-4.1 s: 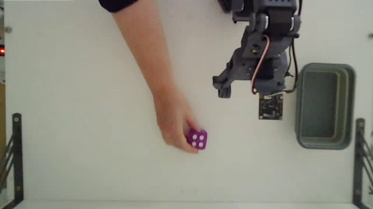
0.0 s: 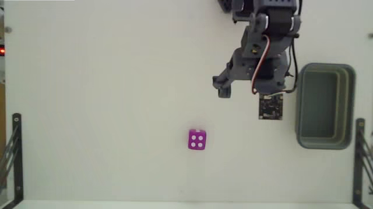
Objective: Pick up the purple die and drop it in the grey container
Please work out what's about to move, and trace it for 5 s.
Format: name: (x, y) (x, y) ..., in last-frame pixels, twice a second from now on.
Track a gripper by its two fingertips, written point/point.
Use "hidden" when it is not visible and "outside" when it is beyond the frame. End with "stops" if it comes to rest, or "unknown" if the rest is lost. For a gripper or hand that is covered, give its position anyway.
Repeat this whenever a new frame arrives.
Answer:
gripper: (253, 85)/(252, 38) (253, 85)/(252, 38) (253, 85)/(252, 38) (253, 85)/(252, 38) (253, 85)/(252, 38) (253, 85)/(252, 38) (253, 85)/(252, 38) (252, 85)/(251, 38) (245, 85)/(248, 38) (238, 84)/(245, 38) (232, 83)/(242, 38)

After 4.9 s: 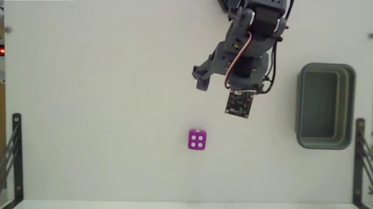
gripper: (231, 83)/(242, 38) (232, 83)/(242, 38) (232, 83)/(242, 38) (232, 83)/(242, 38) (227, 95)/(238, 49) (223, 110)/(234, 64) (219, 124)/(230, 77) (213, 125)/(226, 79) (209, 131)/(222, 86) (205, 143)/(219, 98) (203, 150)/(217, 104)

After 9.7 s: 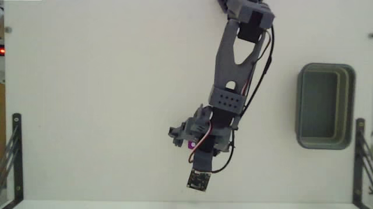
gripper: (202, 148)/(214, 107) (202, 148)/(214, 109) (202, 148)/(213, 111) (202, 148)/(212, 113) (202, 148)/(212, 115) (202, 148)/(211, 118) (201, 149)/(210, 120) (201, 149)/(209, 122) (201, 149)/(209, 124) (201, 149)/(208, 126) (201, 149)/(207, 128)

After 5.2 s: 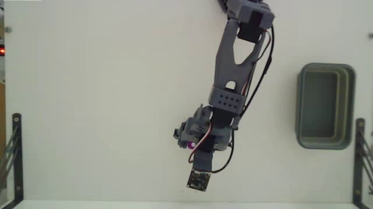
purple die: (197, 139) (197, 139) (197, 139) (197, 140) (198, 142) (198, 145) (198, 146) (198, 146) (206, 148) (229, 148) (256, 145)
gripper: (201, 149)/(207, 129) (201, 149)/(207, 131) (201, 149)/(207, 131) (202, 150)/(207, 131) (202, 152)/(208, 133) (203, 155)/(208, 135) (204, 156)/(210, 135) (204, 156)/(210, 135) (209, 157)/(214, 137) (237, 157)/(239, 135) (272, 151)/(269, 130)

